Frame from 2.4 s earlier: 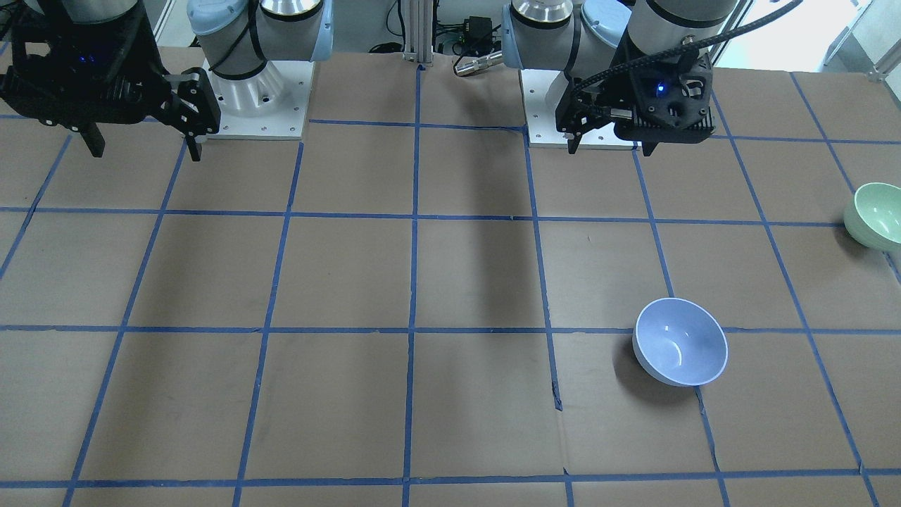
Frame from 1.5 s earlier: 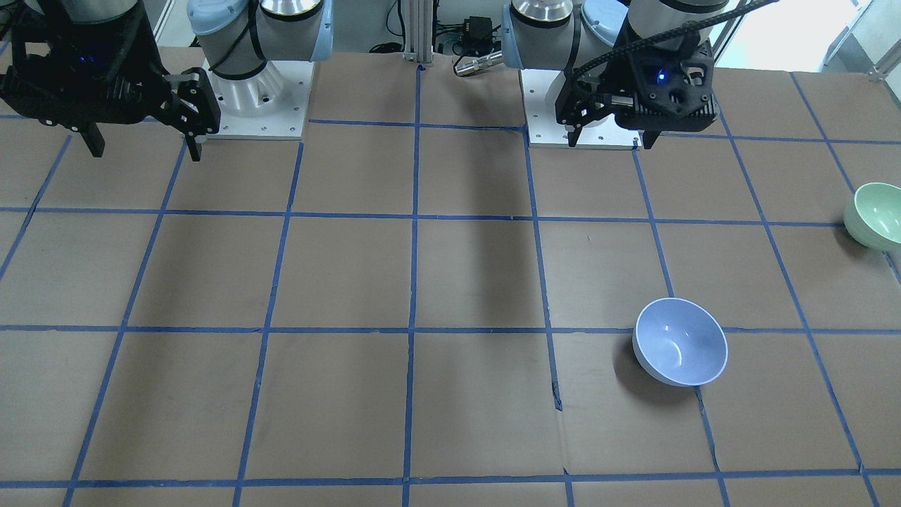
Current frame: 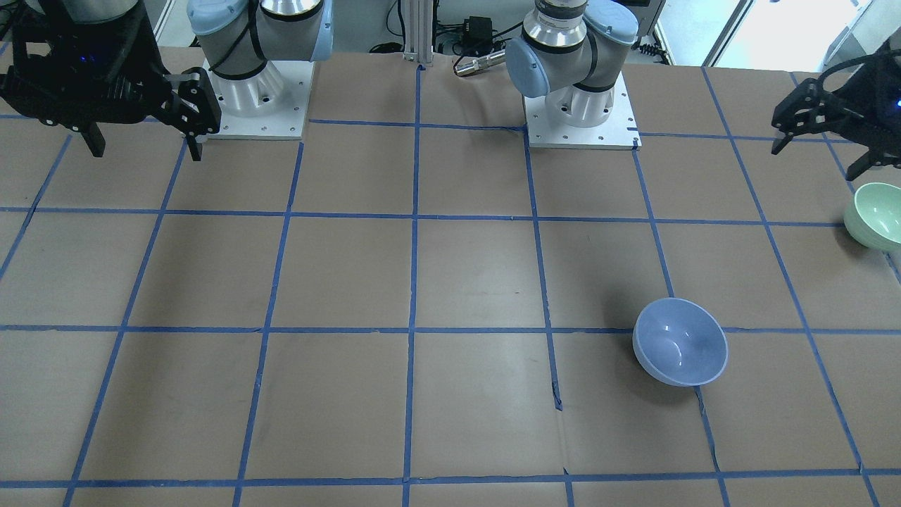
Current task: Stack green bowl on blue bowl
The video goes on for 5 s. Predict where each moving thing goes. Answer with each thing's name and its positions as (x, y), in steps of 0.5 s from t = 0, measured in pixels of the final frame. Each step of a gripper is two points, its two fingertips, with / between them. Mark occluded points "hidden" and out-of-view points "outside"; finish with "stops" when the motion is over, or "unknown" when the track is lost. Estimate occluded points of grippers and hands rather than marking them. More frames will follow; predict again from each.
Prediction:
robot's left gripper: (841, 175)/(772, 152) (900, 185)/(836, 160) outside/(853, 154) outside/(866, 162) outside/(865, 163) (890, 197)/(858, 166) (884, 205)/(853, 174) (879, 209)/(849, 178) (875, 201)/(860, 185) (868, 192)/(865, 189) (867, 191)/(864, 188)

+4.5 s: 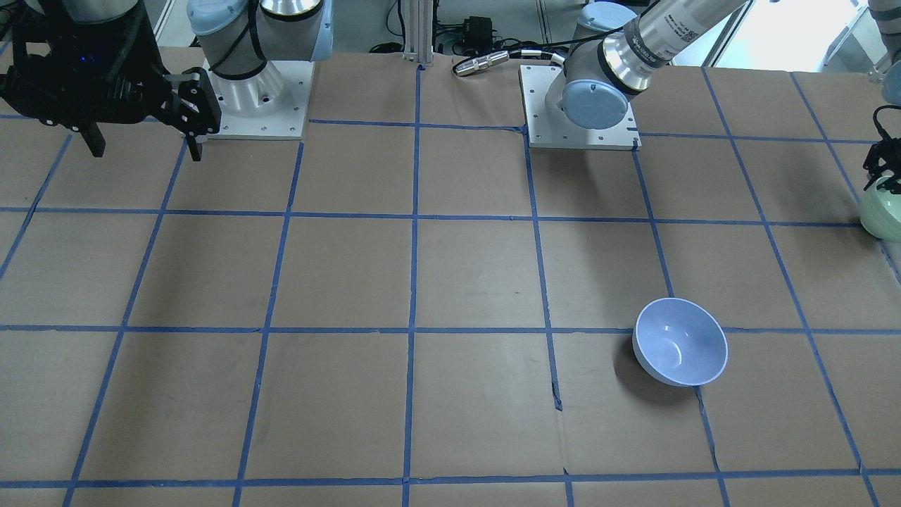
green bowl: (893, 210) (892, 211) (894, 214) (898, 219) (899, 241) (900, 264) (894, 288) (834, 318) (785, 334) (752, 332) (719, 329)
robot's left gripper: (868, 192)/(865, 189) (867, 191)/(864, 188) (869, 191)/(866, 188) (878, 193)/(876, 191) (889, 200)/(888, 197) outside/(899, 224) (879, 253)/(877, 251) (817, 284)/(815, 281) (732, 296)/(731, 293) (692, 294)/(691, 291) (684, 288)/(683, 285)

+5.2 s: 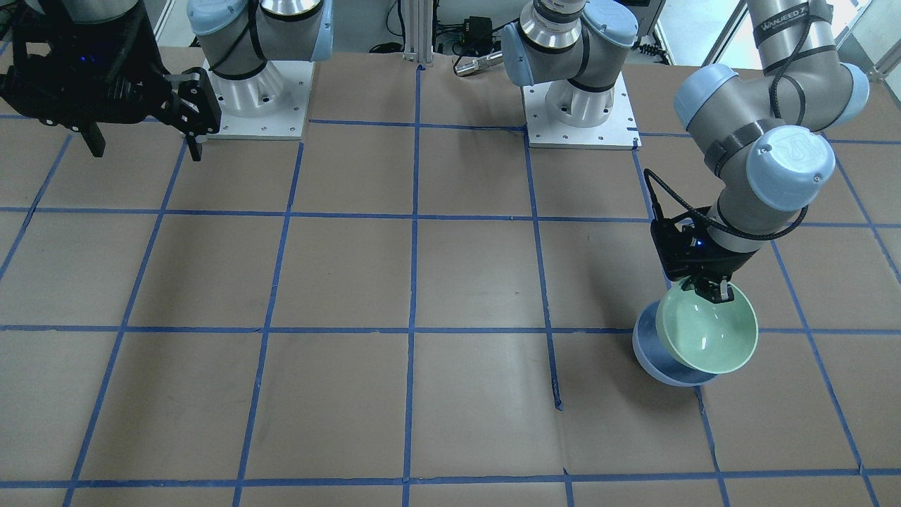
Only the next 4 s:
green bowl: (707, 328) (695, 334) (689, 337) stops
robot's left gripper: (686, 287)/(685, 284) (684, 291)/(683, 288) (682, 304)/(672, 279) (697, 297)/(660, 253) (700, 242)/(638, 216) (656, 196)/(589, 190) (627, 174)/(562, 173) (637, 175)/(573, 175) (639, 176)/(575, 176)

